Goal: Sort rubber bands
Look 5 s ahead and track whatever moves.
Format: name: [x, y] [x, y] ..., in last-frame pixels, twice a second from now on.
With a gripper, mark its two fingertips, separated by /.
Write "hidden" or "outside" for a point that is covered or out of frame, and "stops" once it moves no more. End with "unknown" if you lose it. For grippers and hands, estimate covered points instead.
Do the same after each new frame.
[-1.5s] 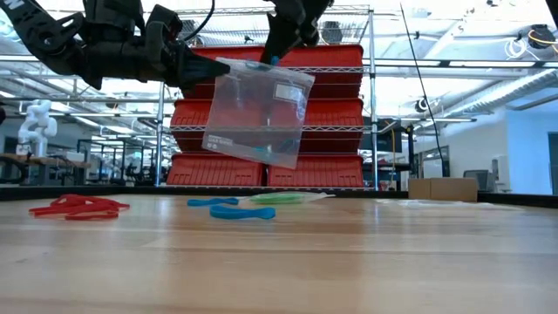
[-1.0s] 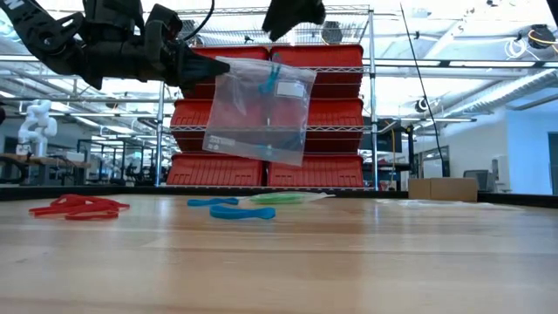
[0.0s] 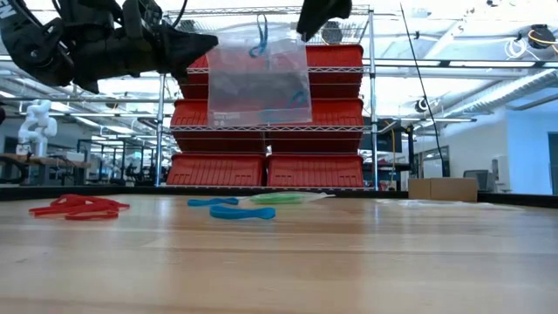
clear zip bag: [259, 75] [258, 78] [258, 81] [257, 84] [256, 87] [256, 89] [256, 91] [256, 92] [253, 95] stops
blue rubber band: [259, 37] [254, 65] [249, 93] [245, 116] [244, 118] [244, 120] [244, 122] [245, 123] [240, 125] [250, 128] [249, 129]
blue rubber band: [242, 212] [242, 212] [242, 212] [242, 212] [242, 212] [239, 179] [234, 137] [242, 15] [254, 48] stops
blue rubber band: [286, 107] [285, 110] [285, 112] [284, 115] [283, 117] [283, 119] [283, 121] [282, 123] [277, 127] stops
robot's left gripper: [218, 42]/[218, 42] [217, 40]/[217, 40] [219, 48]/[219, 48] [219, 48]/[219, 48] [219, 48]/[219, 48] [220, 53]/[220, 53] [220, 54]/[220, 54] [220, 55]/[220, 55] stops
robot's right gripper: [299, 33]/[303, 40] [280, 32]/[280, 32] [325, 38]/[329, 43] [280, 72]/[291, 98] [252, 190]/[269, 200] [254, 220]/[257, 220] [246, 128]/[246, 128] [249, 16]/[249, 16] [260, 46]/[260, 46] [261, 42]/[261, 42] [261, 37]/[261, 37]

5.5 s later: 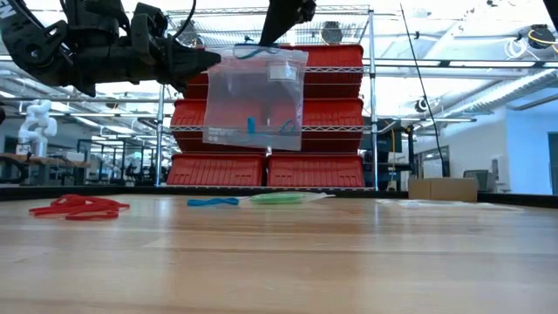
clear zip bag: [255, 98] [255, 97] [255, 96] [251, 100] [247, 104] [244, 107] [244, 107] [243, 108] [242, 109] [242, 110] [248, 121]
blue rubber band: [248, 130] [250, 127] [255, 126] [252, 129] [248, 132] [246, 135] [246, 136] [246, 137] [242, 138] [241, 139] [245, 150]
blue rubber band: [255, 51] [258, 87] [266, 122] [262, 126] [258, 130] [256, 133] [256, 134] [257, 135] [255, 137] [254, 139] [256, 152]
blue rubber band: [213, 201] [213, 201] [213, 201] [211, 201] [209, 201] [213, 179] [228, 123] [242, 66] [244, 61] [243, 88] [246, 130]
blue rubber band: [279, 130] [282, 127] [277, 128] [273, 132] [268, 136] [265, 138] [265, 139] [264, 140] [262, 141] [262, 143] [262, 155]
robot's left gripper: [220, 59]/[220, 59] [220, 58]/[220, 58] [220, 59]/[220, 59] [213, 69]/[213, 69] [213, 69]/[213, 69] [213, 69]/[213, 69] [213, 71]/[213, 71] [213, 73]/[213, 73] [213, 71]/[213, 71] [213, 72]/[213, 72] [215, 81]/[215, 81]
robot's right gripper: [261, 48]/[261, 48] [257, 22]/[263, 27] [244, 73]/[248, 81] [222, 173]/[231, 173] [215, 208]/[227, 204] [215, 204]/[215, 204] [211, 40]/[211, 40] [248, 52]/[248, 52] [251, 69]/[251, 69] [244, 68]/[249, 69] [287, 55]/[288, 56]

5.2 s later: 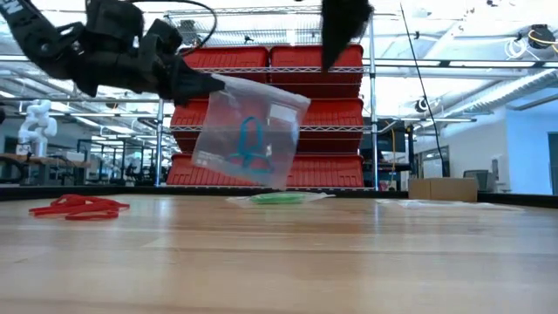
clear zip bag: [252, 132] [251, 115] [214, 103] [251, 204] [251, 218] [247, 218] [228, 216] [237, 216] [279, 214] [315, 200] [316, 199]
blue rubber band: [248, 160] [232, 155] [168, 141] [201, 227] [201, 226] [198, 225] [188, 223] [194, 223] [227, 219] [280, 209] [282, 212]
blue rubber band: [256, 163] [251, 161] [194, 152] [231, 229] [228, 227] [226, 227] [214, 226] [220, 226] [251, 221] [295, 210] [297, 214]
blue rubber band: [250, 140] [244, 120] [204, 98] [253, 219] [246, 222] [243, 222] [234, 222] [238, 222] [266, 216] [302, 206] [306, 208]
blue rubber band: [260, 167] [261, 167] [202, 159] [216, 231] [214, 229] [211, 229] [202, 227] [207, 226] [237, 222] [281, 212] [285, 216]
robot's left gripper: [223, 86]/[223, 86] [228, 63]/[228, 63] [208, 29]/[208, 29] [248, 150]/[244, 143] [249, 125]/[244, 116] [242, 130]/[234, 128] [241, 131]/[234, 129] [174, 189]/[163, 189] [245, 212]/[245, 212] [304, 164]/[304, 164] [291, 166]/[291, 166]
robot's right gripper: [323, 72]/[323, 72] [385, 104]/[385, 104] [381, 97]/[381, 97] [371, 108]/[372, 111] [401, 195]/[394, 203] [376, 223]/[361, 212] [331, 190]/[320, 175] [378, 222]/[368, 212] [397, 214]/[397, 214] [417, 197]/[407, 192] [382, 182]/[361, 163]

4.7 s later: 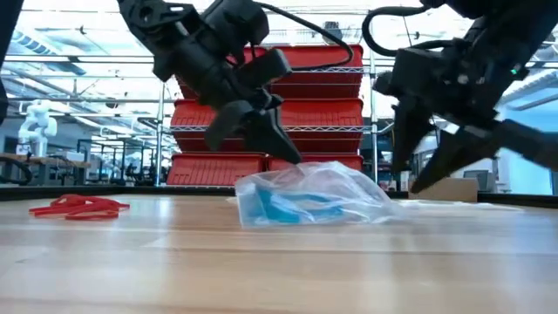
clear zip bag: [314, 196] [317, 201] [295, 206] [277, 210] [285, 211] [300, 214] [307, 215] [302, 215] [281, 211] [270, 210] [263, 184]
blue rubber band: [281, 210] [283, 214] [260, 214] [242, 215] [244, 215] [249, 215] [255, 213] [251, 212] [237, 210] [227, 210] [223, 203]
blue rubber band: [296, 211] [298, 215] [274, 215] [255, 215] [257, 215] [265, 216] [270, 215] [266, 214] [248, 211] [237, 211] [229, 202]
blue rubber band: [304, 206] [307, 209] [281, 211] [260, 212] [263, 213] [271, 214] [281, 214] [277, 213] [260, 210] [250, 209] [247, 195]
blue rubber band: [283, 214] [287, 217] [261, 217] [241, 216] [243, 217] [247, 216] [250, 214] [247, 213] [232, 211] [220, 211] [213, 203]
robot's left gripper: [296, 161]/[296, 161] [292, 165]/[292, 165] [292, 165]/[292, 165] [282, 164]/[282, 164] [162, 199]/[162, 199] [237, 198]/[237, 198] [290, 166]/[290, 166] [278, 116]/[278, 116] [261, 94]/[261, 94] stops
robot's right gripper: [410, 190]/[393, 176] [393, 197]/[368, 178] [359, 201]/[341, 184] [362, 209]/[361, 208] [384, 222]/[384, 221] [408, 215]/[408, 215] [416, 189]/[408, 185] [387, 202]/[362, 180] [368, 211]/[362, 206] [369, 216]/[342, 190] [323, 186]/[322, 185]

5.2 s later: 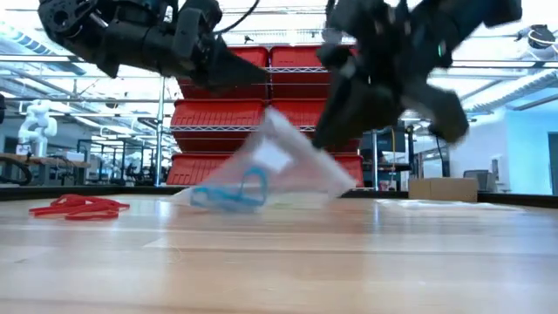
clear zip bag: [264, 167] [365, 125] [456, 171] [466, 215] [466, 214] [463, 213] [412, 151] [350, 97] [337, 86] stops
blue rubber band: [225, 198] [347, 169] [416, 199] [418, 210] [418, 210] [413, 210] [368, 196] [319, 145] [314, 132] [307, 132] [309, 135]
blue rubber band: [229, 196] [354, 161] [424, 198] [430, 210] [429, 210] [424, 210] [381, 193] [332, 145] [326, 130] [318, 132] [320, 132]
blue rubber band: [250, 187] [333, 151] [407, 192] [422, 208] [421, 208] [417, 208] [363, 180] [308, 127] [299, 117] [294, 118] [291, 124]
blue rubber band: [214, 198] [368, 173] [436, 202] [432, 212] [431, 212] [426, 212] [393, 201] [344, 155] [339, 140] [329, 140] [332, 141]
robot's left gripper: [268, 77]/[268, 77] [279, 39]/[276, 32] [273, 65]/[267, 53] [273, 65]/[269, 54] [273, 65]/[268, 54] [273, 65]/[267, 54] [273, 62]/[267, 54] [268, 31]/[254, 14] [275, 23]/outside [288, 19]/outside [289, 19]/[288, 12]
robot's right gripper: [315, 146]/[314, 146] [340, 32]/[340, 32] [357, 29]/[357, 29] [456, 122]/[437, 129] [513, 186]/[478, 182] [510, 224]/[494, 219] [432, 107]/[432, 107] [354, 22]/[354, 22] [346, 25]/[346, 25] stops

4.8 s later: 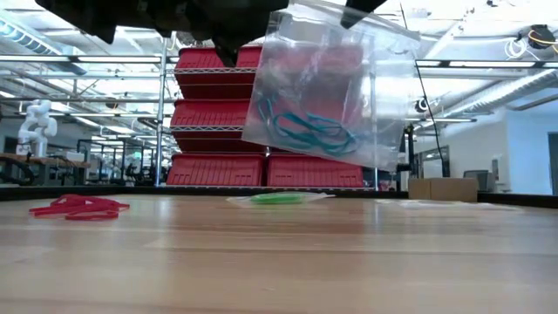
clear zip bag: [335, 85] [334, 86] [325, 99] [325, 102] [321, 106] [316, 109] [316, 107] [312, 113] [294, 144] [291, 173] [288, 203]
blue rubber band: [310, 135] [307, 133] [298, 142] [296, 143] [287, 144] [276, 145] [278, 146] [280, 153] [277, 184] [282, 195] [288, 206]
blue rubber band: [321, 132] [319, 133] [310, 144] [309, 145] [300, 147] [289, 150] [292, 150] [293, 157] [288, 188] [293, 196] [298, 205]
blue rubber band: [295, 126] [284, 120] [277, 131] [273, 131] [265, 131] [257, 129] [259, 130] [259, 138] [257, 169] [267, 187] [278, 205]
blue rubber band: [332, 141] [332, 141] [321, 150] [319, 151] [310, 153] [298, 156] [300, 157] [302, 164] [298, 193] [301, 200] [303, 207]
robot's left gripper: [289, 21]/[286, 4] [288, 16]/[288, 16] [288, 31]/[288, 30] [288, 30]/[288, 30] [288, 32]/[288, 32] [289, 32]/[289, 32] [289, 33]/[289, 33] [288, 35]/[288, 35] [273, 88]/[273, 88] [254, 129]/[255, 129] [250, 134]/[256, 134]
robot's right gripper: [344, 26]/[344, 26] [337, 21]/[337, 22] outside/[292, 4] [282, 12]/[283, 21] [296, 31]/[296, 32] [338, 51]/[338, 52] [379, 69]/[379, 69] [401, 78]/[400, 78] [394, 80]/[391, 81] [383, 92]/[381, 90] [456, 186]/[447, 177]

